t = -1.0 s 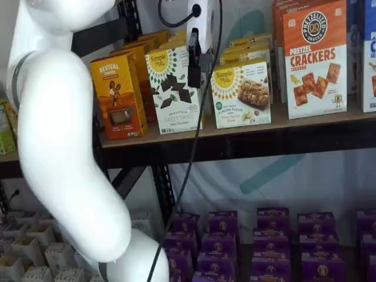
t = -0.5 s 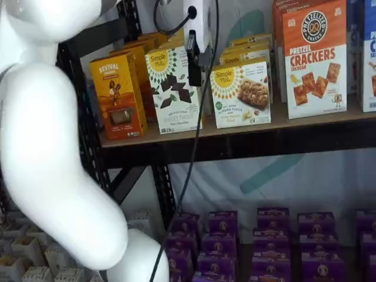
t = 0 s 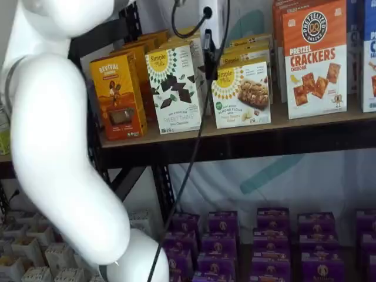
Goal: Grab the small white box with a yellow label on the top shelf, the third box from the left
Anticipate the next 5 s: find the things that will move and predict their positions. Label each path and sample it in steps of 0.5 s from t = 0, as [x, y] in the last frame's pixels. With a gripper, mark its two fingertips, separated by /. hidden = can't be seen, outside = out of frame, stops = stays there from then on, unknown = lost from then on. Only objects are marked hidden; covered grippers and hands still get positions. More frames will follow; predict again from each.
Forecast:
white and yellow almond flour bar box: [241, 94] [241, 94] [241, 94] [241, 94] [241, 94] [241, 94] [240, 94] [239, 95] [236, 95] [229, 97] [213, 100]
gripper: [212, 78]/[218, 55] [222, 83]/[227, 62] [227, 87]/[232, 70] [230, 90]/[234, 75] [231, 89]/[234, 78] [231, 90]/[233, 81] [230, 91]/[233, 82] [229, 92]/[232, 85] [228, 94]/[230, 87] [220, 93]/[223, 87] [202, 95]/[205, 88]

